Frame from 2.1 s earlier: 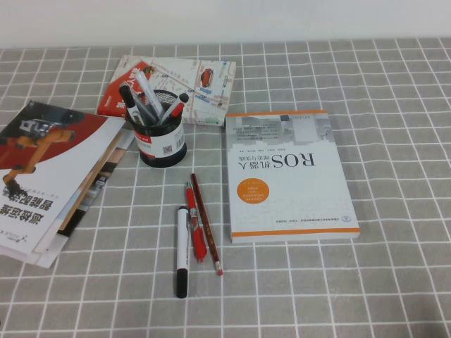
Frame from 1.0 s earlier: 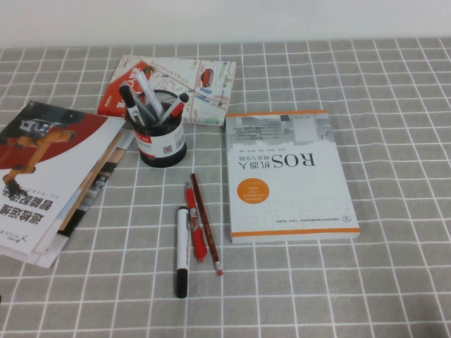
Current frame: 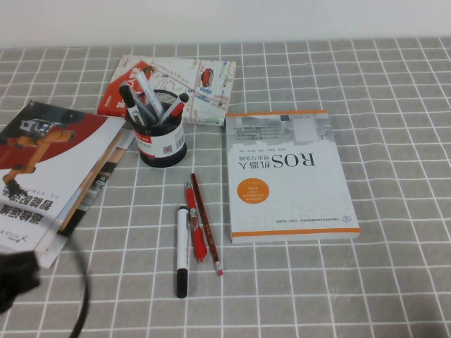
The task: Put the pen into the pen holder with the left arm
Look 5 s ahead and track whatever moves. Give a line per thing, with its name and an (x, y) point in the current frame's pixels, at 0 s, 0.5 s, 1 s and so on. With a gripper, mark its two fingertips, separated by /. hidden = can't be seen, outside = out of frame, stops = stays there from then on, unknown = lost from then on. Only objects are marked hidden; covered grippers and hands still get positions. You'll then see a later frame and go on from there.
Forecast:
white marker with black cap: (183, 252) (183, 252) (183, 252) (183, 252) (179, 252) (164, 239) (160, 171) (142, 103) (127, 80) (131, 81) (139, 88)
robot's left gripper: (28, 263)/(28, 263) (133, 248)/(133, 248) (180, 243)/(181, 243) (162, 245)/(184, 249) (165, 250)/(187, 254) (163, 252)/(170, 254) (158, 154)/(167, 157) (142, 103)/(151, 105) (122, 84)/(130, 85) (131, 67)/(138, 68) (137, 84)/(145, 84)

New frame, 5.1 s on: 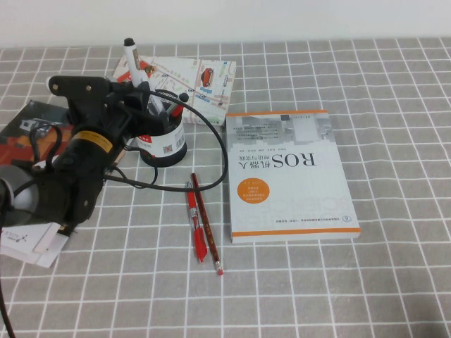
white marker with black cap: (140, 89) (141, 97) (144, 115) stops
robot's left gripper: (138, 87)/(145, 87) (135, 91)/(148, 91) (128, 63)/(146, 65) (75, 97)/(76, 97) (49, 233)/(49, 233) (32, 249)/(32, 249) outside outside stops

